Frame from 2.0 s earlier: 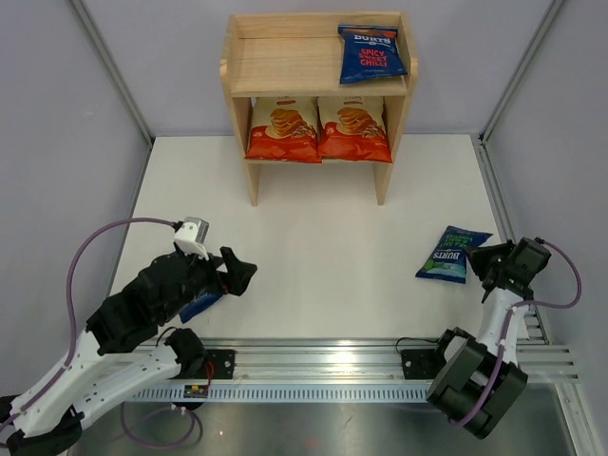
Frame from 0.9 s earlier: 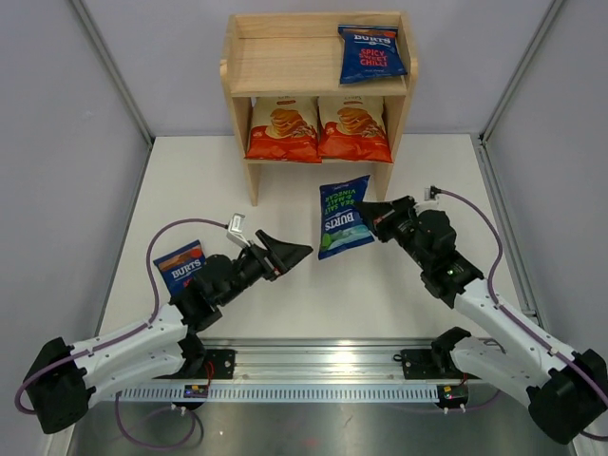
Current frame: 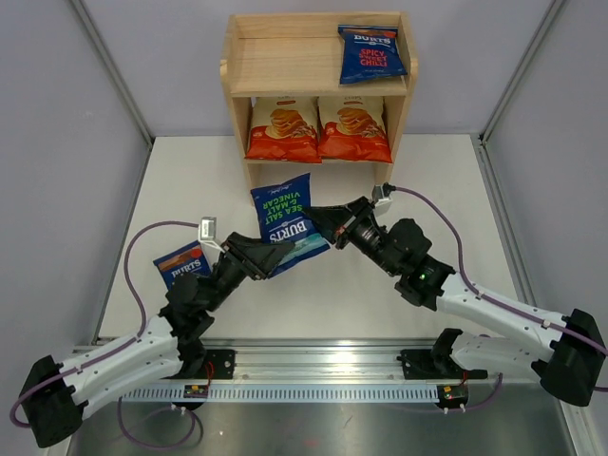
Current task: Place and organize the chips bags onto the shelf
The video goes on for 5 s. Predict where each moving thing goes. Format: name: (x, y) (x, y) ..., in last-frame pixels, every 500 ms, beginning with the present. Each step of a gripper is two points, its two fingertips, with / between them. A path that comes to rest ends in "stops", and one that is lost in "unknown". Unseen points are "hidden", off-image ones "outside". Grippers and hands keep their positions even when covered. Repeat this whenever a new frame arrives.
blue sea salt and vinegar chips bag: (288, 224) (285, 238) (295, 258) (311, 275) (325, 242) (315, 207) (306, 204) (311, 213) (290, 182) (270, 126) (294, 80)
robot's left gripper: (289, 237)/(292, 241) (280, 242)/(280, 244) (291, 273)/(290, 278) (305, 297)/(304, 302) (304, 257)/(302, 292) (297, 244)/(292, 268) (301, 230)/(295, 254) (300, 226)/(294, 243) (284, 220)/(283, 224) (251, 126)/(252, 124) (283, 72)/(287, 67)
robot's right gripper: (305, 209)/(305, 209) (315, 212)/(315, 221) (330, 238)/(334, 240) (325, 250)/(325, 251) (345, 220)/(345, 220) (330, 195)/(330, 195) (326, 191)/(326, 190) (336, 199)/(335, 199) (353, 202)/(350, 200) (449, 205)/(448, 209) (434, 223)/(442, 228)

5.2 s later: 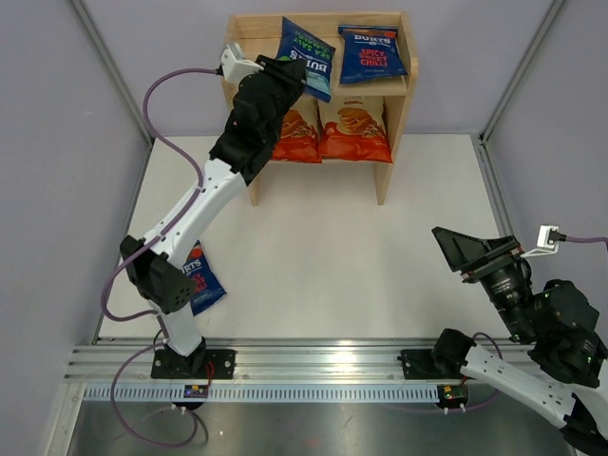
robot's left gripper: (296, 66)/(300, 60) (305, 62)/(308, 57) (302, 71)/(317, 51) (283, 72)/(304, 52) (288, 72)/(301, 64) (294, 68)/(314, 56) (255, 71)/(291, 58) (199, 55)/(242, 46) (135, 206)/(176, 198) (130, 261)/(170, 251) (120, 274)/(158, 260)
robot's right gripper: (435, 227)/(443, 232) (438, 235)/(447, 239) (444, 239)/(452, 243) (444, 240)/(451, 244) (442, 242)/(449, 245) (441, 242)/(449, 246) (440, 243)/(448, 246) (357, 250)/(384, 245) (275, 263)/(297, 262) (225, 284)/(245, 285) (211, 290)/(220, 291)

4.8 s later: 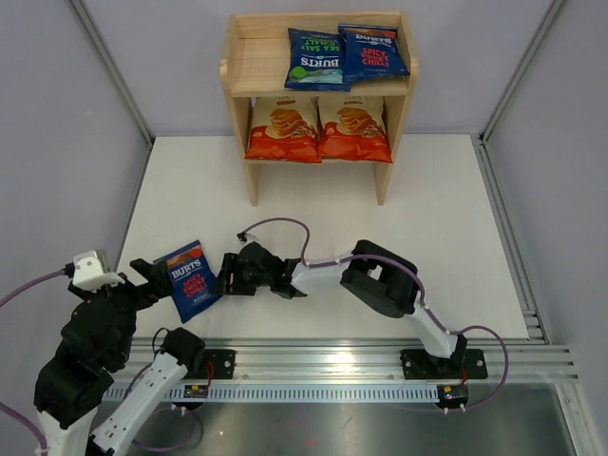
blue spicy sweet chilli chips bag: (189, 280) (185, 279) (247, 272) (312, 271) (323, 287) (328, 300) (323, 303) (327, 301) (322, 278) (300, 208) (247, 94)
robot's left gripper: (124, 273)/(163, 260) (121, 274)/(159, 260) (150, 260)/(188, 254) (243, 246)/(265, 257) (281, 248)/(292, 271) (303, 263)/(298, 291) (319, 288)/(307, 309) (310, 298)/(310, 299) (304, 285)/(304, 285) (293, 220)/(293, 220) (248, 106)/(248, 106)
robot's right gripper: (212, 290)/(228, 291) (216, 292)/(216, 292) (254, 268)/(254, 268) (316, 262)/(316, 262) (344, 296)/(344, 296) (352, 306)/(352, 306) (352, 310)/(352, 310) (370, 296)/(370, 296) (373, 289)/(389, 248) (380, 273)/(394, 247) (380, 250)/(402, 237)

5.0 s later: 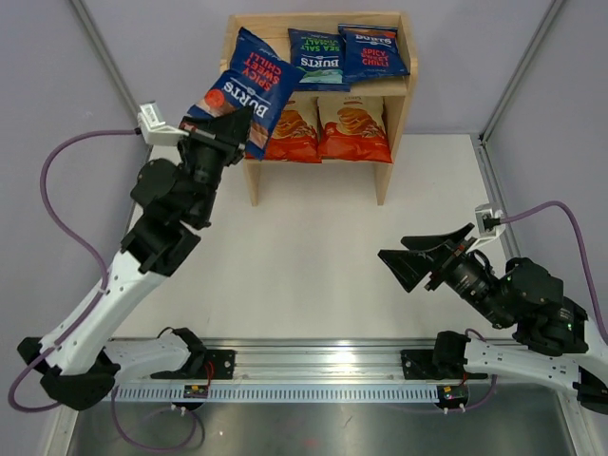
blue spicy sweet chilli chips bag: (247, 93) (258, 48) (257, 42) (255, 47) (258, 52) stops
robot's left gripper: (248, 106)/(248, 105) (262, 56)/(262, 56) (260, 45)/(260, 45) (266, 52)/(266, 52) (264, 64)/(273, 52) (249, 77)/(262, 62) (231, 94)/(260, 66) (183, 157)/(221, 142) (165, 232)/(206, 228) (161, 248)/(200, 248) (165, 248)/(204, 247)
robot's right gripper: (380, 250)/(402, 237) (387, 254)/(405, 244) (396, 258)/(412, 249) (396, 260)/(410, 251) (395, 261)/(408, 252) (394, 261)/(407, 252) (379, 260)/(399, 251) (378, 225)/(414, 227) (420, 234)/(460, 237) (432, 241)/(473, 242) (429, 241)/(470, 241)

